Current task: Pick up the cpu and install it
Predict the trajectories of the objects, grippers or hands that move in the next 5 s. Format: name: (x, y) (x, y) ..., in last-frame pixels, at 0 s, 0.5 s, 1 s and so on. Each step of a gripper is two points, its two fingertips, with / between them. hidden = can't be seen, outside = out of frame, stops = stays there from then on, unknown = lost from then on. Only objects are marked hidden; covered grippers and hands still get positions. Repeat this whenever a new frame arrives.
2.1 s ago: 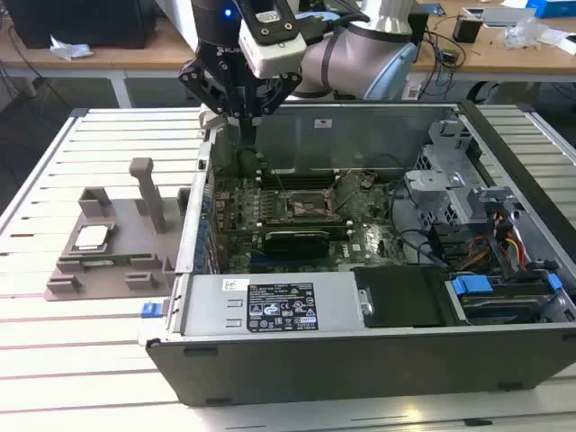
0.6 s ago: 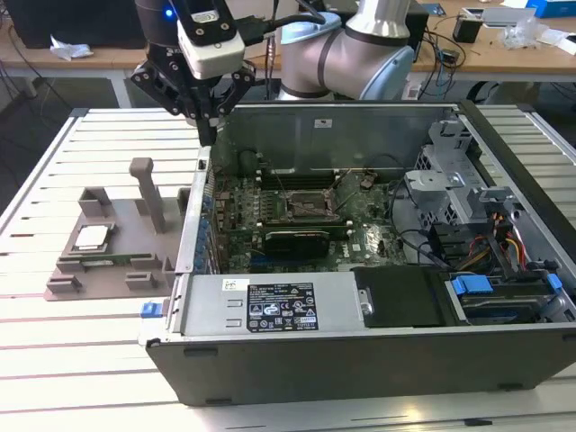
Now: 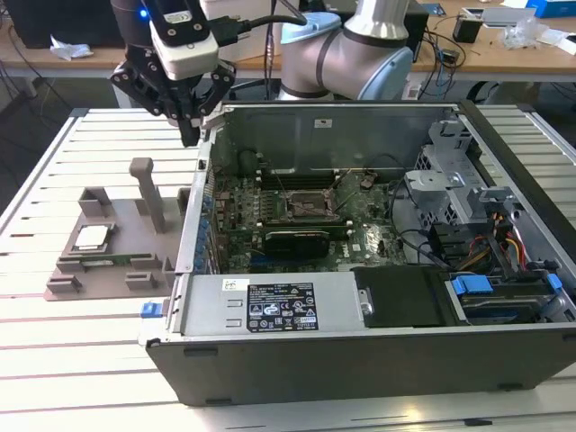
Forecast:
gripper: (195, 142)/(194, 142) (187, 142)/(187, 142) (178, 143)/(178, 143) (171, 143)/(171, 143) (165, 143)/(164, 143) (157, 143)/(156, 143) (145, 144)/(144, 144) (135, 144)/(135, 144) (128, 144)/(128, 144) (121, 144)/(120, 144) (113, 144)/(113, 144)

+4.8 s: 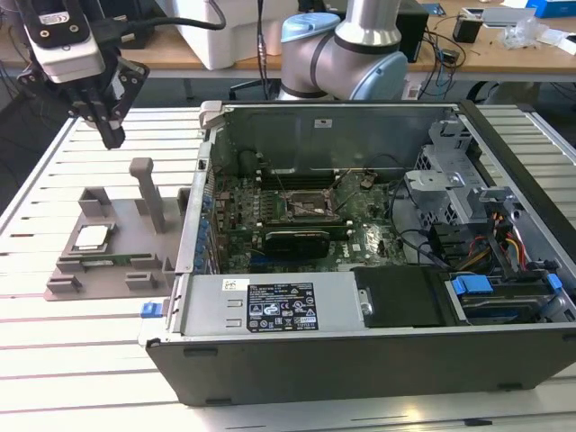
gripper: (117, 144)/(117, 144) (106, 144)/(106, 144) (97, 145)/(97, 145) (89, 145)/(89, 145) (82, 145)/(82, 145) (72, 145)/(71, 145) (64, 146)/(63, 146) (58, 146)/(57, 146) (51, 146)/(51, 146) (42, 146)/(41, 146) (33, 147)/(33, 147)

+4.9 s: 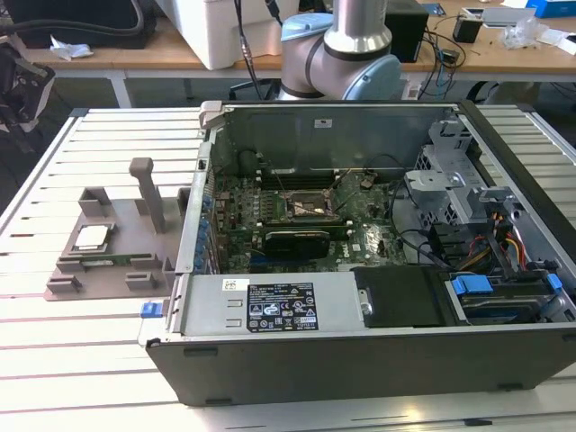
gripper: (35, 147)/(34, 147) (29, 147)/(28, 147) (19, 147)/(19, 147) (10, 148)/(10, 148) (6, 148)/(5, 148) (5, 148)/(5, 148) (5, 148)/(5, 148) (8, 148)/(2, 148) (22, 147)/outside (24, 149)/outside (25, 150)/outside

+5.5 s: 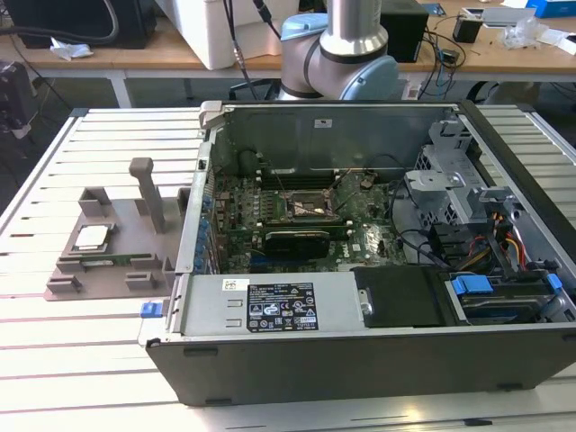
gripper: (28, 154)/outside (30, 157)/outside (32, 160)/outside (34, 163)/outside (36, 167)/outside (38, 170)/outside (40, 174)/outside (42, 176)/(1, 177) (43, 178)/(2, 178) (44, 180)/(4, 181) (45, 182)/(5, 183)

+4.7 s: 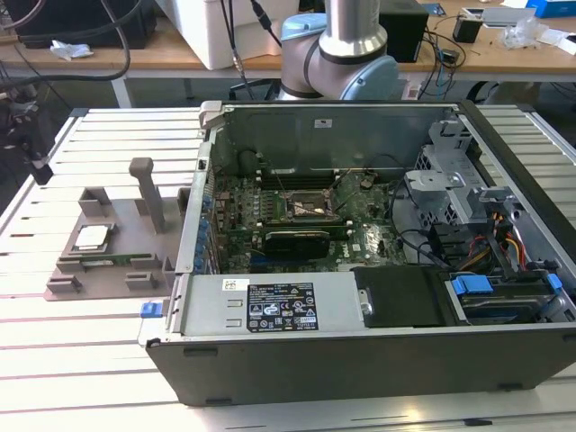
gripper: (45, 181)/(4, 181) (46, 182)/(5, 183) (47, 185)/(7, 185) (48, 186)/(8, 187) (49, 188)/(10, 189) (50, 190)/(11, 191) (52, 192)/(12, 193) (53, 194)/(14, 195) (54, 196)/(15, 197) stops

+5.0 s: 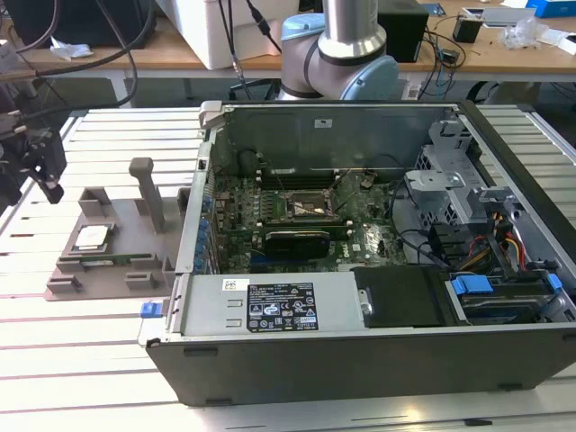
gripper: (56, 200)/(18, 201) (58, 202)/(20, 203) (60, 206)/(23, 207) (62, 210)/(25, 211) (63, 212)/(26, 213) (75, 213)/(39, 214) (94, 222)/(60, 225) (98, 227)/(64, 230) (101, 230)/(68, 233) (104, 233)/(71, 235) (106, 236)/(74, 239)

